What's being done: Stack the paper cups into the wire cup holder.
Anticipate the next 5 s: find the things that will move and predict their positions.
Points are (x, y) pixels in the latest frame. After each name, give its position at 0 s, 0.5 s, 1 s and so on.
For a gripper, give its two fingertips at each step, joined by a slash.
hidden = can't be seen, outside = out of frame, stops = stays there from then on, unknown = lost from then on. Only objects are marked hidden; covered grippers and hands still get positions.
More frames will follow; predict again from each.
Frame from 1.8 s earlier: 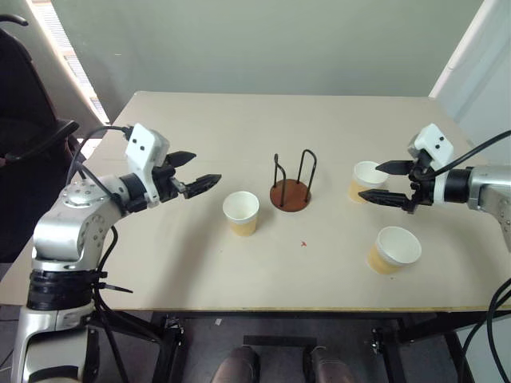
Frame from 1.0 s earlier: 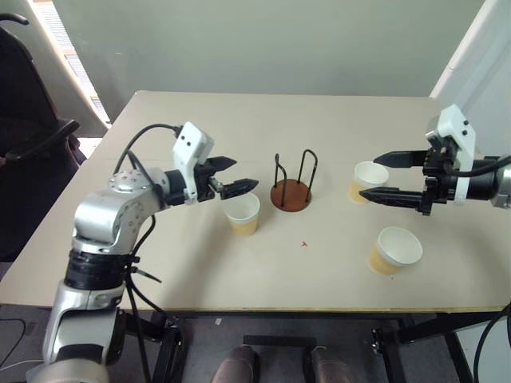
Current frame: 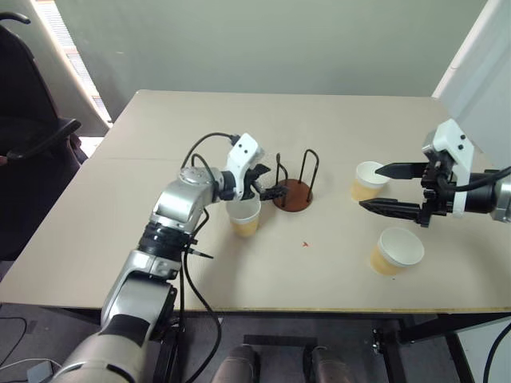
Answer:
wire cup holder with wooden base: (293, 184) (293, 184) (297, 182) (310, 199) (321, 220) (321, 226) stops
yellow and white paper cup: (369, 182) (369, 182) (369, 182) (369, 182) (369, 182) (369, 182) (369, 182) (369, 182) (367, 181) (359, 175) (351, 170)
yellow and white paper cup: (242, 213) (255, 211) (248, 218) (248, 218) (248, 218) (248, 218) (248, 218) (248, 218) (242, 217) stops
left gripper: (271, 169)/(290, 189) (298, 180)/(311, 195) (300, 179)/(303, 183) (313, 195)/(315, 200) (323, 215)/(326, 220) (324, 220)/(326, 232) (321, 219)/(323, 244) (309, 193)/(312, 232) (280, 151)/(289, 187) (273, 154)/(282, 191) (265, 158)/(274, 194)
right gripper: (374, 172)/(359, 203) (374, 176)/(357, 207) (375, 174)/(359, 206) (379, 176)/(366, 213) (382, 182)/(373, 227) (392, 187)/(383, 232) (395, 189)/(386, 234) (388, 175)/(379, 218) (383, 155)/(373, 190) (370, 163)/(363, 186) (357, 171)/(354, 183)

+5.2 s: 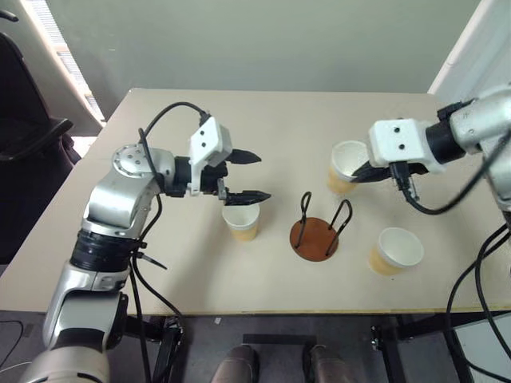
yellow and white paper cup: (348, 168) (332, 186) (319, 223) (319, 223) (319, 223) (319, 223) (319, 223) (319, 223) (325, 226) stops
yellow and white paper cup: (242, 217) (242, 217) (242, 217) (242, 217) (242, 217) (246, 207) (256, 184) (286, 157) (319, 162) (333, 182) (335, 203)
left gripper: (262, 160)/(271, 195) (263, 162)/(272, 198) (254, 167)/(263, 204) (245, 190)/(241, 232) (240, 202)/(238, 241) (248, 199)/(247, 232) (259, 179)/(262, 205) (280, 158)/(290, 180) (309, 162)/(319, 184) (324, 182)/(332, 203) (332, 203)/(333, 222)
right gripper: (351, 175)/(350, 181) (338, 194)/(337, 200) (324, 191)/(333, 214) (322, 178)/(326, 202) (321, 181)/(326, 205) (325, 179)/(328, 203) (336, 175)/(334, 197) (373, 179)/(370, 221) (388, 175)/(385, 226) (401, 177)/(398, 228) (415, 176)/(409, 226)

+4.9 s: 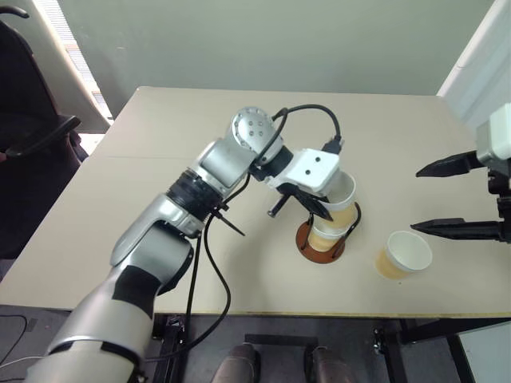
yellow and white paper cup: (335, 200) (334, 215) (332, 217) (331, 220) (330, 222) (327, 221) (326, 219) stops
yellow and white paper cup: (396, 251) (396, 251) (396, 251) (396, 251) (396, 251) (403, 208) (370, 188) (341, 189) (336, 192) (328, 207) (326, 213)
left gripper: (330, 200)/(334, 221) (339, 212)/(331, 224) (317, 193)/(310, 215) (295, 175)/(290, 206) (276, 159)/(273, 199) (273, 163)/(270, 203) (272, 167)/(269, 207) (272, 167)/(270, 207) (272, 167)/(270, 208) (272, 168)/(270, 208) (267, 164)/(266, 202)
right gripper: (415, 176)/(410, 226) (414, 178)/(409, 229) (409, 201)/(405, 250) (404, 225)/(402, 270) (399, 247)/(398, 282) (408, 214)/(404, 229) (376, 200)/(374, 207) (348, 204)/(348, 210) (345, 205)/(345, 212) (334, 204)/(340, 218) (338, 149)/(333, 184)

